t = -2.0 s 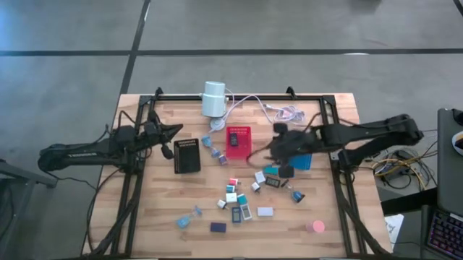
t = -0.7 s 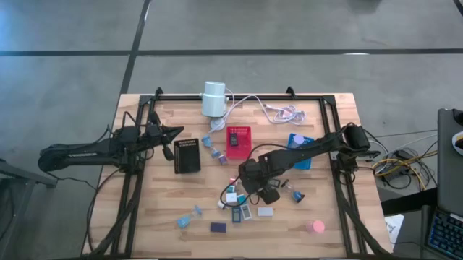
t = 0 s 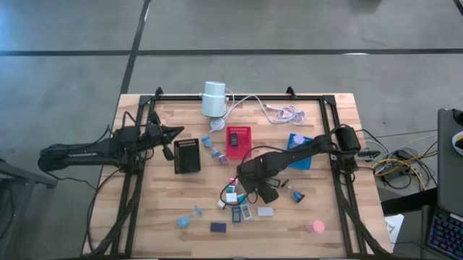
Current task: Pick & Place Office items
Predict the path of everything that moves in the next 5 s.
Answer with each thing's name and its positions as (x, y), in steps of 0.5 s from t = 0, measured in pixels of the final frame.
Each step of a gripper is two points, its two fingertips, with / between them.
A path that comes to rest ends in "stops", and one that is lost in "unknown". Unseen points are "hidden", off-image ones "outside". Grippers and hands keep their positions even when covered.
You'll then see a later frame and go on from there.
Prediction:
small white charger plug: hidden hidden (250, 165) (282, 144) (295, 142) (280, 140) (258, 137) (236, 136) (214, 144) (192, 152) (188, 153)
robot's right gripper: (257, 193)/(252, 185) (255, 192)/(250, 184) (253, 170)/(249, 160) (283, 147)/(282, 137) (295, 147)/(294, 137) (293, 147)/(292, 138) (273, 140)/(274, 131) (226, 142)/(226, 133) (198, 150)/(197, 141) (187, 158)/(187, 150) (187, 157)/(188, 149)

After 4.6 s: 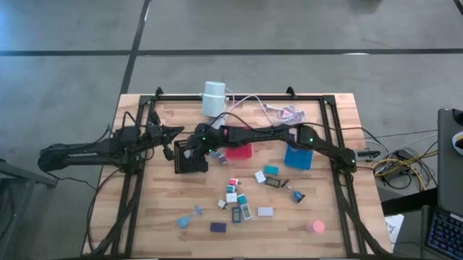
robot's left gripper: (184, 128)/(184, 128) (184, 128)/(184, 128) (184, 128)/(184, 128) (184, 127)/(184, 127) (184, 128)/(184, 128) (184, 128)/(184, 128) (184, 128)/(184, 128) (188, 139)/(188, 139) stops
robot's right gripper: (186, 159)/(187, 151) (187, 157)/(188, 149) (187, 160)/(188, 149) (190, 156)/(189, 144) (244, 136)/(242, 127) (278, 143)/(278, 142) (291, 142)/(291, 142) (291, 146)/(291, 146) (292, 149)/(292, 149) (291, 153)/(291, 153) (291, 154)/(291, 154)

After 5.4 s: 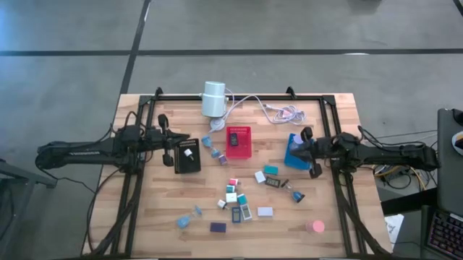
light blue hourglass: (190, 217) (190, 217) (190, 217) (190, 217) (190, 217) (190, 216) (193, 209) (204, 183) (214, 157) (224, 137) (230, 141)
robot's left gripper: (190, 136)/(190, 136) (190, 157)/(190, 157) (186, 184)/(186, 184) (183, 205)/(185, 211) (179, 211)/(186, 229) (179, 208)/(185, 225) (182, 202)/(183, 214) (180, 195)/(180, 202) (202, 152)/(202, 159) (225, 137)/(223, 144) (225, 138)/(223, 144)
robot's right gripper: (288, 153)/(288, 153) (288, 152)/(288, 152) (288, 149)/(288, 149) (289, 149)/(289, 149) (289, 149)/(289, 149) (289, 148)/(289, 148) (289, 148)/(289, 148) (289, 148)/(289, 148) (289, 148)/(289, 148) (289, 148)/(289, 148) (285, 144)/(285, 143)

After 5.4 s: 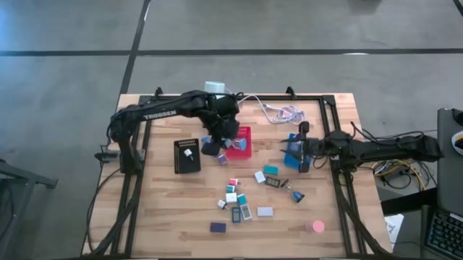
light blue hourglass: (235, 144) (235, 145) (236, 146) (236, 146) (236, 146) (235, 146) (250, 144) (277, 139) (307, 131) (303, 141) (297, 148)
robot's left gripper: (229, 142)/(226, 148) (229, 147)/(226, 153) (229, 143)/(226, 150) (229, 143)/(227, 149) (229, 143)/(226, 150) (224, 135)/(218, 152) (208, 127)/(205, 143) (198, 136)/(198, 137) (192, 137)/(192, 137) stops
robot's right gripper: (280, 150)/(280, 143) (261, 153)/(260, 139) (244, 155)/(242, 140) (238, 153)/(236, 139) (238, 152)/(237, 142) (241, 152)/(239, 142) (257, 152)/(255, 142) (285, 146)/(284, 136) (311, 133)/(312, 125) (311, 147)/(314, 139) (298, 154)/(301, 146)

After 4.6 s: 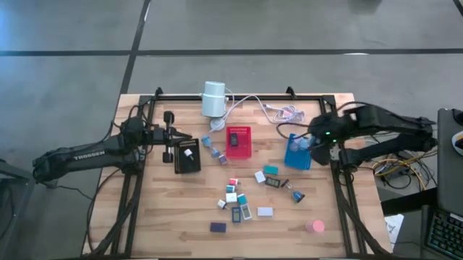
light blue hourglass: (301, 144) (296, 149) hidden hidden hidden (292, 155) stops
robot's right gripper: (308, 148)/(311, 140) (296, 155)/(299, 147) (290, 160)/(293, 152) (288, 160)/(291, 153) (286, 162)/(291, 150) (278, 151)/(280, 139) (295, 139)/(294, 132) (301, 142)/(301, 142) (300, 146)/(300, 145) (295, 154)/(295, 153) (294, 153)/(294, 153)

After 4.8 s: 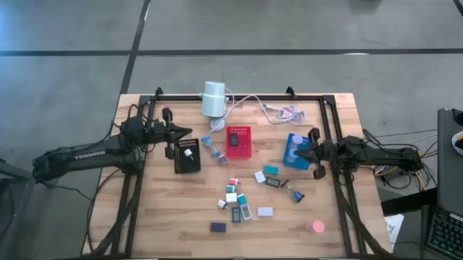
white rectangular timer: (265, 212) (265, 212) (265, 212) (265, 212) (265, 212) (265, 212) (265, 212) hidden hidden hidden (264, 164)
robot's right gripper: (294, 153)/(294, 153) (294, 153)/(294, 153) (294, 153)/(294, 153) (297, 148)/(297, 148) (281, 161)/(281, 161) (270, 199)/(269, 193) (264, 213)/(263, 202) (265, 222)/(264, 209) (267, 219)/(265, 210) (258, 210)/(256, 203) (267, 162)/(267, 155)

